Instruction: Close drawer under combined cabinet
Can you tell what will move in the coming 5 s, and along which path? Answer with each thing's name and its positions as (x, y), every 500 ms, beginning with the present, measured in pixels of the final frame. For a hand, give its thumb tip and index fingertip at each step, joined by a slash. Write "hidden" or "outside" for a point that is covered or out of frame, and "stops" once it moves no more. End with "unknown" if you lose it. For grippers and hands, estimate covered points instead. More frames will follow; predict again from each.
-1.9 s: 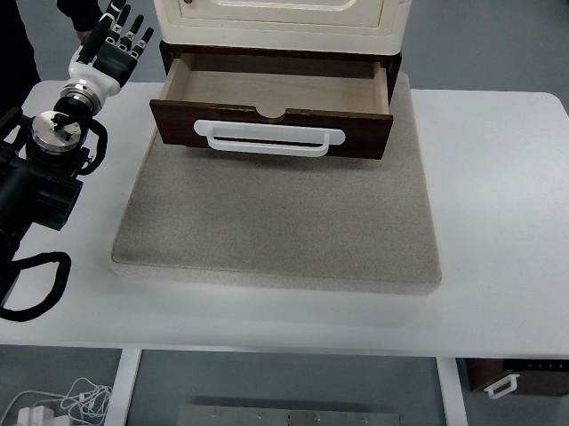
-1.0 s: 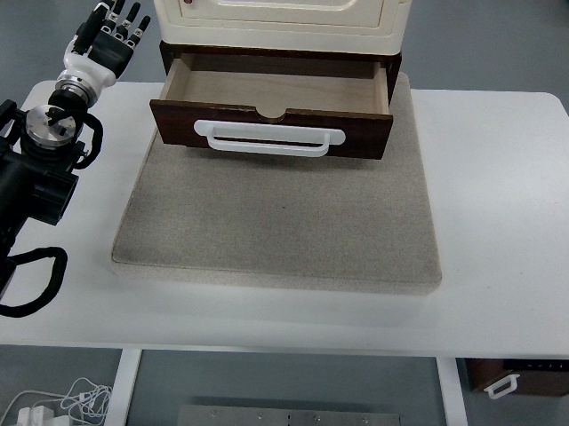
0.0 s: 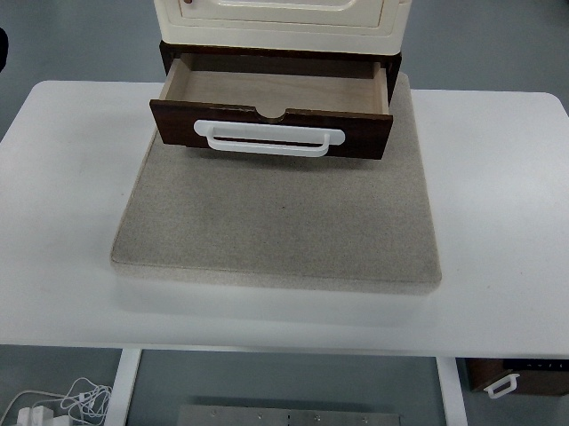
dark wooden drawer with white handle: (272, 108) (272, 108) (272, 108) (272, 108) (272, 108) (272, 108) (272, 108) (272, 108) (272, 108) (274, 103) (276, 97)
black and white robot hand: outside outside outside outside (329, 112)/(376, 33) (300, 200)/(357, 134) (271, 263)/(334, 210) (256, 241)/(310, 193) (255, 228)/(304, 182) (259, 212)/(304, 164) (263, 195)/(305, 146)

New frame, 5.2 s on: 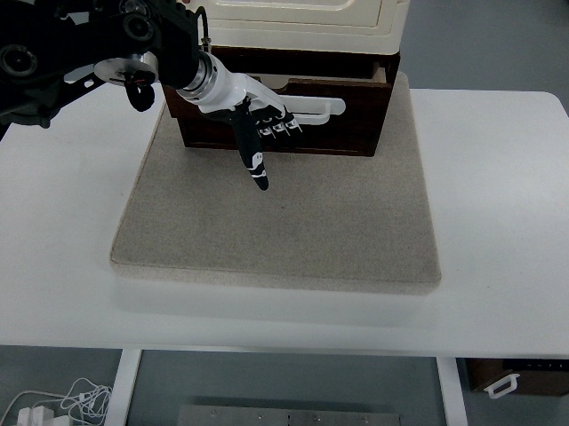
black and white robot hand: (265, 189)/(305, 138) (257, 176)/(293, 126) (247, 163)/(279, 112) (248, 156)/(280, 106) (243, 150)/(273, 101) (274, 135)/(310, 84) (293, 127)/(332, 74) outside outside outside outside

